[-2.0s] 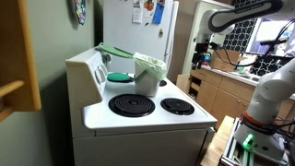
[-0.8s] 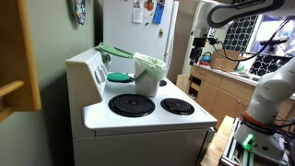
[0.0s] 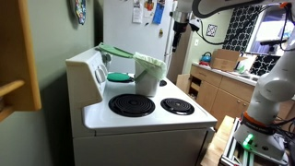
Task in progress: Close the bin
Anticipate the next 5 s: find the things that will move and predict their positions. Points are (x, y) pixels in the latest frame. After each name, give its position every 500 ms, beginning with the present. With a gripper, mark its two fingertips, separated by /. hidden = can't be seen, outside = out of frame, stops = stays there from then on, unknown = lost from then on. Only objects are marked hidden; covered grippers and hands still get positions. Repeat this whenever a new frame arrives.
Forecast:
gripper: (176, 45)/(174, 51) (177, 45)/(174, 51) (168, 43)/(167, 50) (154, 42)/(155, 53) (152, 40)/(153, 51) (135, 38)/(132, 50) (134, 38)/(131, 50) (131, 44)/(127, 56) (128, 48)/(124, 60) (125, 49)/(119, 60) (121, 52)/(118, 57)

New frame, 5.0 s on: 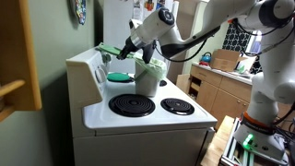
green bin lid: (116, 51) (117, 51) (119, 49) (122, 48) (123, 47) (121, 45) (118, 44) (122, 39) (127, 39) stops
gripper: (121, 52)/(118, 57) (120, 53)/(118, 55) (120, 51)/(119, 53) (123, 50)/(122, 52) (123, 50)/(122, 51) (120, 46)/(119, 47) (115, 45)/(114, 46) (119, 40)/(117, 41) (122, 42)/(121, 43) (124, 44)/(122, 44) (124, 43)/(122, 44)

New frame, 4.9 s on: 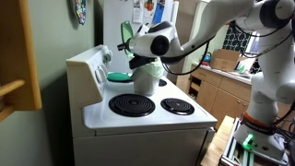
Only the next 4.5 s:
green bin lid: (128, 39) (132, 39) (136, 39) (140, 44) (144, 49) (146, 55) (146, 60) stops
gripper: (124, 44)/(122, 44) (127, 43)/(125, 43) (129, 44)/(127, 43) (130, 45)/(129, 45) (133, 46)/(131, 46) (138, 52)/(131, 50) (142, 52)/(129, 46) (144, 53)/(129, 49) (147, 51)/(132, 49) (159, 39)/(143, 36)

